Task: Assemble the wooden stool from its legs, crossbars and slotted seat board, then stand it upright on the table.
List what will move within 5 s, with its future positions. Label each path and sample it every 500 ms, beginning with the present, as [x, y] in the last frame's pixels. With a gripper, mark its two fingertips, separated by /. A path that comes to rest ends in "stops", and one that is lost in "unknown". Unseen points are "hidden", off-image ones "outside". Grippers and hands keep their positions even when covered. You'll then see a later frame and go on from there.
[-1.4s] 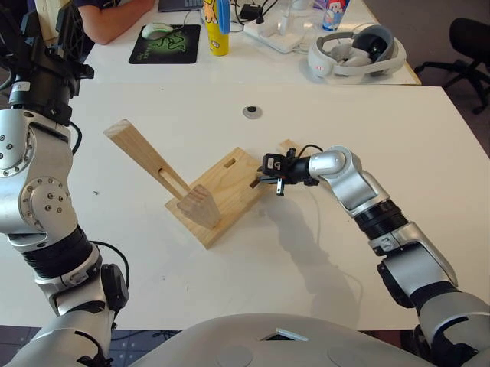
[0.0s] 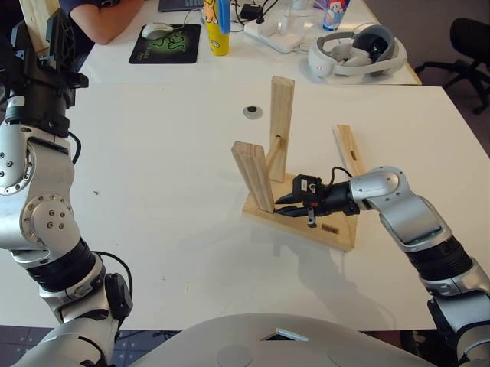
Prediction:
slotted wooden seat board: [302, 211] [279, 202] [257, 193] [234, 183] stops
wooden stool leg: [254, 176] [231, 153] [209, 130] [186, 107] stops
wooden stool leg: [280, 128] [271, 120] [262, 111] [253, 102] stops
short wooden crossbar: [270, 156] [253, 141] [237, 126] [220, 112] [220, 112] hidden hidden hidden [220, 112] stops
wooden stool leg: [40, 15] hidden hidden hidden [258, 6] [287, 20] [296, 32] [290, 31] [287, 33] [296, 61] [302, 63]
short wooden crossbar: hidden hidden hidden hidden hidden hidden hidden hidden hidden [217, 29] [203, 47]
left gripper: [60, 9]/[21, 21] [102, 6]/[68, 14] [145, 3]/[114, 7] [188, 0]/[161, 0] [283, 11]/[240, 18] [293, 52]/[254, 48] [295, 72]/[260, 63] [283, 70]/[251, 63] [254, 50]/[232, 46] [215, 41]/[195, 40] [215, 50]/[192, 45]
right gripper: [275, 211]/[275, 203] [274, 142]/[279, 136] [274, 72]/[283, 70] [273, 3]/[287, 3] [334, 0]/[357, 0] [322, 0]/[345, 0] [322, 0]/[346, 0] [310, 0]/[336, 0] [309, 6]/[332, 1] [301, 41]/[322, 17] [272, 92]/[298, 70]

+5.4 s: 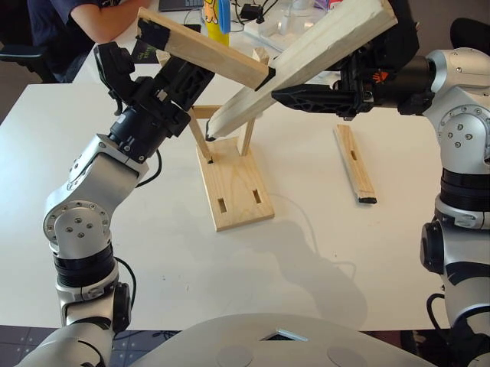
wooden stool leg: [302, 64] [291, 89] [296, 76] [296, 75] [297, 69] [296, 75] [298, 73] [298, 76] [298, 79] [301, 68] [302, 67]
short wooden crossbar: [205, 50] [224, 59] [205, 52] [207, 50] [202, 57] [209, 60] [211, 57] [217, 59] [228, 41] [236, 28] [241, 19]
left gripper: [217, 52]/[193, 46] [219, 47]/[197, 40] [208, 50]/[186, 44] [207, 47]/[185, 42] [203, 57]/[181, 50] [204, 60]/[182, 52] [219, 71]/[196, 59] [225, 65]/[205, 58] [226, 50]/[210, 48] [233, 35]/[217, 34] [236, 21]/[220, 21]
right gripper: [271, 95]/[297, 70] [267, 119]/[291, 93] [269, 106]/[292, 83] [270, 102]/[292, 81] [271, 96]/[294, 75] [272, 103]/[294, 83] [273, 99]/[295, 81] [275, 101]/[297, 83] [281, 99]/[302, 80] [299, 63]/[317, 51] [305, 44]/[322, 40]

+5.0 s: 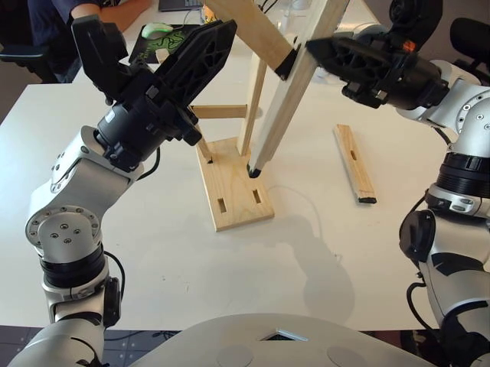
wooden stool leg: [302, 67] [308, 56] [312, 37] [309, 40] [308, 46] [308, 57] [314, 53] [317, 48] [310, 50] [317, 38] [322, 35]
short wooden crossbar: [241, 19] [214, 17] [237, 2] [249, 3] [254, 6] [246, 10] [242, 14] [236, 16] [227, 18] [239, 11] [250, 11]
left gripper: [236, 21]/[220, 21] [211, 22]/[196, 24] [205, 0]/[190, 0] [221, 0]/[206, 0] [232, 3]/[217, 5] [235, 12]/[221, 16] [242, 19]/[228, 24] [249, 26]/[234, 31] [254, 33]/[237, 37] [247, 58]/[236, 58] [142, 25]/[134, 24]
right gripper: [305, 44]/[322, 40] [312, 31]/[328, 34] [325, 0]/[325, 15] [322, 0]/[323, 16] [318, 7]/[321, 24] [314, 25]/[320, 44] [321, 12]/[324, 33] [323, 0]/[325, 23] [314, 0]/[317, 27] [322, 0]/[324, 15] [328, 0]/[331, 12]

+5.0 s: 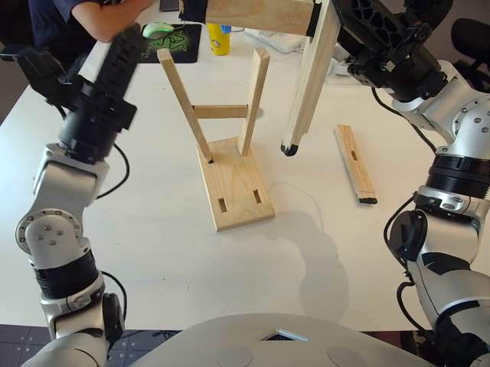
wooden stool leg: [322, 35] [305, 43] [285, 47] [310, 38] [312, 37] [299, 43] [331, 11] [306, 11] [280, 10] [261, 22] [266, 88]
short wooden crossbar: [250, 11] [227, 18] [204, 19] [231, 33] [233, 35] [222, 44] hidden hidden hidden hidden [209, 85]
left gripper: [142, 25]/[134, 24] [54, 0]/[38, 0] [96, 0]/[80, 0] [132, 0]/[115, 0] [136, 0]/[119, 0] [100, 0]/[84, 0] [228, 0]/[218, 0] [231, 0]/[220, 0] [234, 0]/[221, 0] [245, 19]/[232, 18] [293, 113]/[280, 109]
right gripper: [328, 0]/[331, 12] [306, 0]/[310, 19] [286, 0]/[289, 23] [308, 0]/[316, 13] [309, 0]/[318, 11] [286, 0]/[297, 15] [341, 0]/[356, 0] [324, 0]/[340, 0] [308, 0]/[323, 0] [287, 17]/[302, 13] [250, 101]/[264, 80]

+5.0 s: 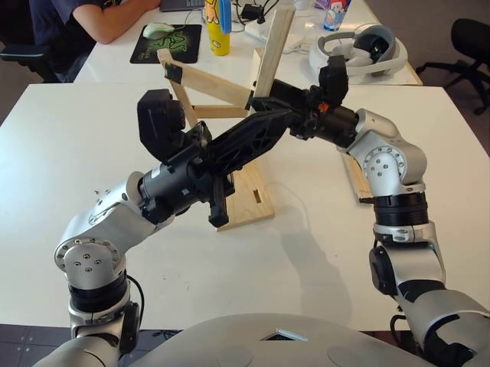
wooden stool leg: [266, 88] [266, 143] [272, 155] [295, 158] [295, 161] [290, 163] [285, 165] [283, 166] stops
short wooden crossbar: [209, 85] [222, 145] [226, 160] [247, 158] [247, 163] [241, 170] [236, 176] [234, 177] [232, 178] hidden hidden
left gripper: [293, 113]/[280, 109] [269, 155]/[257, 151] [261, 180]/[250, 176] [264, 191]/[254, 186] [267, 191]/[257, 186] [271, 188]/[260, 184] [273, 186]/[263, 182] [274, 182]/[264, 178] [275, 177]/[265, 174] [275, 172]/[266, 168] [276, 166]/[266, 163]
right gripper: [250, 101]/[264, 80] [259, 158]/[262, 136] [260, 170]/[265, 148] [282, 175]/[281, 153] [283, 178]/[280, 156] [279, 181]/[276, 157] [278, 183]/[274, 158] [289, 182]/[284, 157] [300, 181]/[295, 156] [323, 169]/[319, 151] [348, 155]/[346, 145]

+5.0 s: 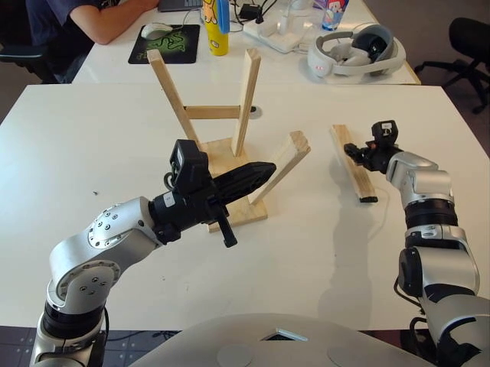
wooden stool leg: [354, 164] [354, 164] [354, 164] [357, 119] [360, 64] [353, 23] [302, 43] [266, 59] [254, 67] [220, 66] [145, 59]
left gripper: [276, 166]/[266, 163] [276, 167]/[267, 164] [277, 167]/[268, 164] [240, 116]/[226, 114] [194, 52]/[173, 51] [167, 0]/[141, 0] [218, 0]/[197, 0] [249, 0]/[228, 0] [247, 0]/[223, 0] [221, 5]/[196, 6] [163, 19]/[140, 20]
right gripper: [348, 155]/[346, 145] [346, 161]/[345, 153] [344, 166]/[345, 161] [345, 116]/[354, 112] [347, 52]/[366, 50] [339, 6]/[364, 3] [290, 35]/[310, 18] [256, 61]/[271, 34] [248, 76]/[260, 45] [259, 59]/[274, 37] [295, 10]/[314, 6]

